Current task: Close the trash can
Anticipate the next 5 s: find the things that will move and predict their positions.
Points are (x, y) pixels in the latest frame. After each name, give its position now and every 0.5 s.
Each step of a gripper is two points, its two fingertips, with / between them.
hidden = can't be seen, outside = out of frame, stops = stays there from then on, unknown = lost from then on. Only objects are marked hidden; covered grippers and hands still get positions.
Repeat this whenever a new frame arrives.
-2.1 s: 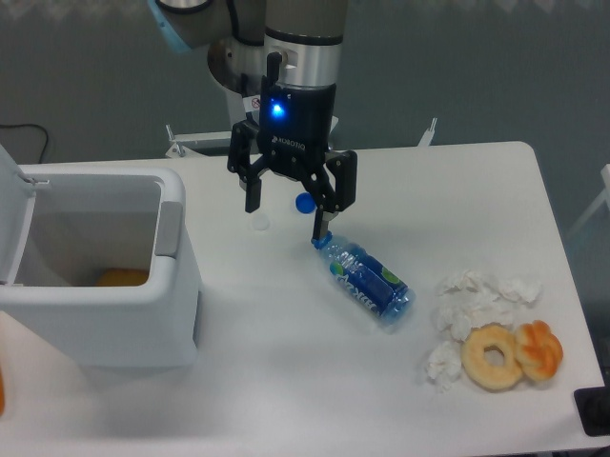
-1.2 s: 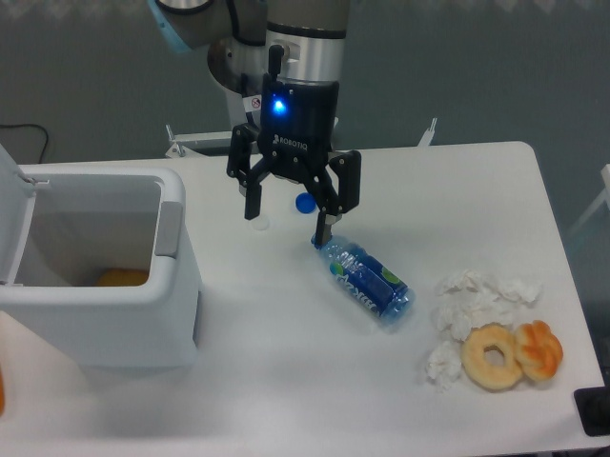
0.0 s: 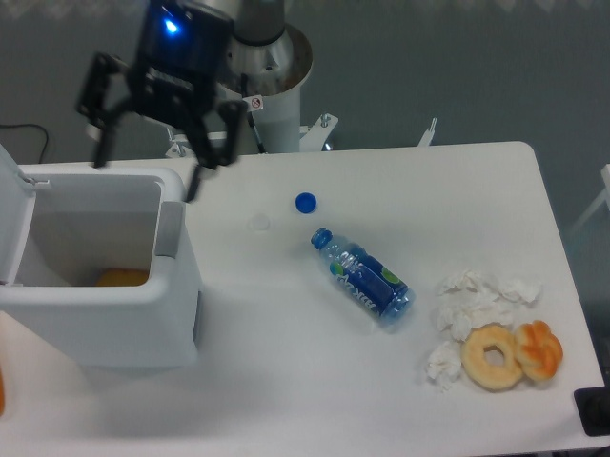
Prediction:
white trash can lid: (6, 211) (6, 211) (6, 211) (6, 211) (6, 211) (6, 211) (6, 210) (7, 202) (17, 197) (33, 205) (40, 216)
gripper: (188, 199)/(103, 169) (28, 123)/outside outside outside outside outside outside outside outside (11, 169)/outside (55, 188)/outside

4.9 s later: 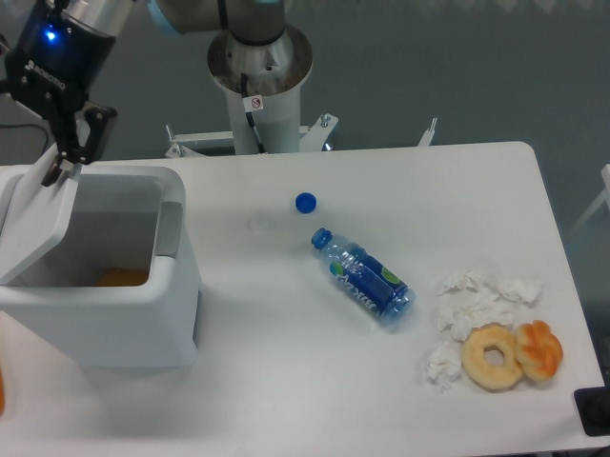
white trash can lid: (37, 215) (51, 220) (61, 223) (71, 227) (76, 229) stops
gripper: (47, 184)/outside (71, 197)/outside (93, 229)/(24, 191) (106, 239)/(37, 203) (122, 240)/(54, 207) (125, 237)/(58, 205) (127, 235)/(60, 203) stops

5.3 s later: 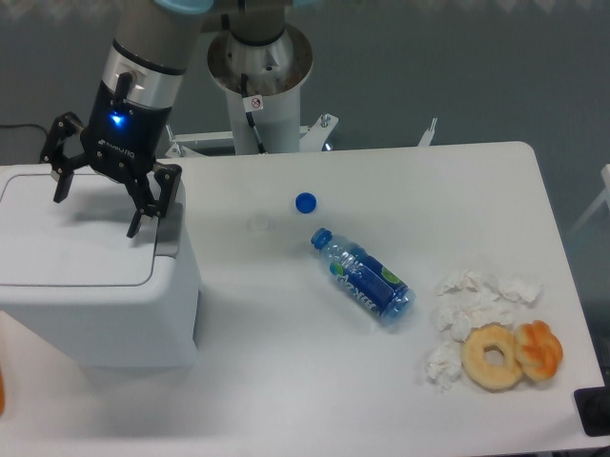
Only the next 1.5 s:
gripper: (129, 234)/(62, 203) (139, 230)/(69, 199) (225, 233)/(148, 209) (308, 227)/(232, 207)

